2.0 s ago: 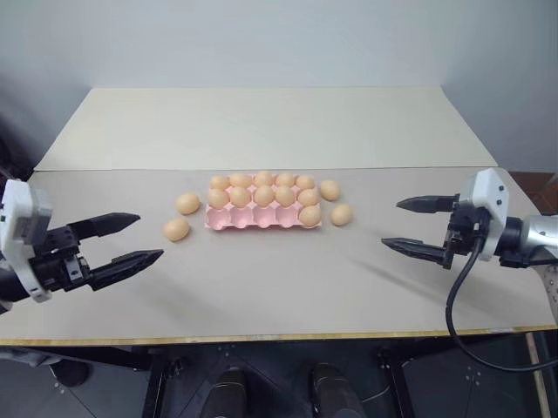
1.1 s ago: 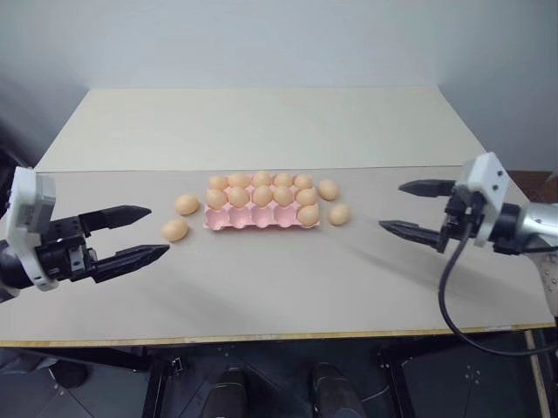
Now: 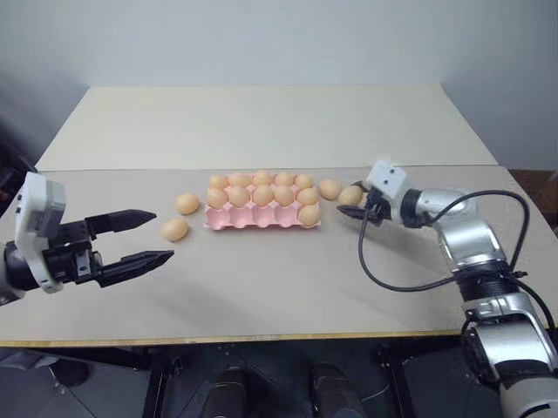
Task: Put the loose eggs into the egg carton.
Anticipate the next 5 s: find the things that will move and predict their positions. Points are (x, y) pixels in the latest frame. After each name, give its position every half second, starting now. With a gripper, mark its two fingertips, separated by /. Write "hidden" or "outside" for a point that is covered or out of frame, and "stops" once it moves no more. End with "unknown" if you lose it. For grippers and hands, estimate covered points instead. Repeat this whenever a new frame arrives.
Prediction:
brown egg: (350, 197) (282, 202) (287, 211) (286, 213) (282, 213) stops
brown egg: (330, 189) hidden (332, 190) (329, 190) (325, 189) (323, 186) (321, 181) (287, 153) (267, 191) (258, 214) (255, 214)
brown egg: (174, 229) (173, 230) (177, 228) (175, 229) (173, 230) (168, 230) (167, 231) (162, 233) (165, 231) stops
brown egg: (187, 204) (184, 205) (189, 202) (187, 204) (183, 205) (180, 204) (178, 205) (173, 206) (177, 204) stops
left gripper: (157, 215)/(174, 252) (156, 213)/(174, 251) (145, 213)/(164, 251) (129, 212)/(149, 247) (125, 206)/(145, 242) (125, 210)/(146, 246) (122, 212)/(146, 249) (133, 206)/(153, 244) (140, 207)/(159, 244) (138, 207)/(158, 242) (131, 208)/(154, 239)
right gripper: (351, 184)/(337, 207) (282, 190)/(269, 214) (324, 167)/(303, 198) (362, 175)/(341, 206) (370, 175)/(350, 206) (336, 179)/(318, 201) (326, 177)/(314, 187) (295, 145)/(279, 161) (272, 168)/(256, 194) (301, 158)/(284, 191) (368, 189)/(350, 226)

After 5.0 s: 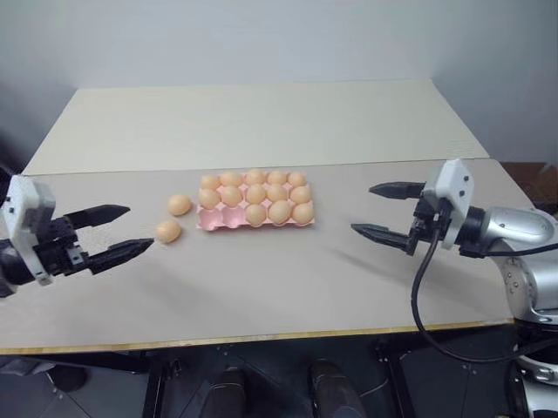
brown egg: (167, 232) (177, 227) (175, 228) (163, 213) (233, 197) (237, 215) stops
brown egg: (179, 205) (189, 202) (186, 202) (186, 202) hidden hidden (187, 203) (189, 202) (186, 203) (181, 199) (201, 200)
left gripper: (131, 208)/(154, 239) (153, 206)/(188, 224) (173, 218)/(197, 230) (160, 203)/(185, 214) (230, 186)/(251, 203) (228, 184)/(249, 207) (126, 196)/(156, 222) (134, 190)/(168, 210) (170, 196)/(197, 209) (174, 196)/(193, 204) (192, 197)/(213, 208)
right gripper: (368, 189)/(350, 226) (375, 185)/(355, 221) (374, 181)/(352, 218) (378, 178)/(353, 213) (364, 175)/(341, 211) (367, 173)/(342, 209) (369, 176)/(345, 211) (370, 177)/(347, 211) (370, 173)/(346, 208) (375, 167)/(348, 202) (374, 166)/(347, 201)

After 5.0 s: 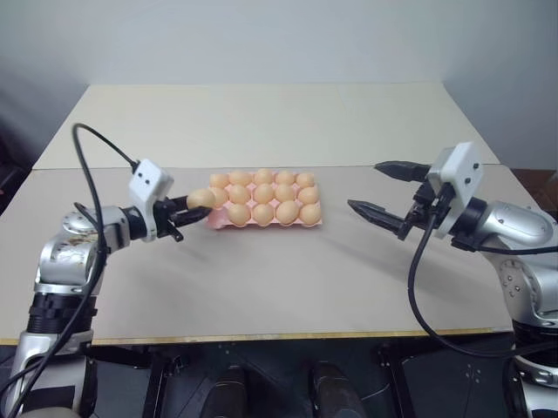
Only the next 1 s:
brown egg: (201, 200) (214, 215) (214, 215)
left gripper: (192, 197)/(213, 208) (200, 203)/(224, 224) (136, 183)/(166, 209)
right gripper: (374, 166)/(347, 201) (375, 167)/(348, 202) (382, 174)/(356, 209)

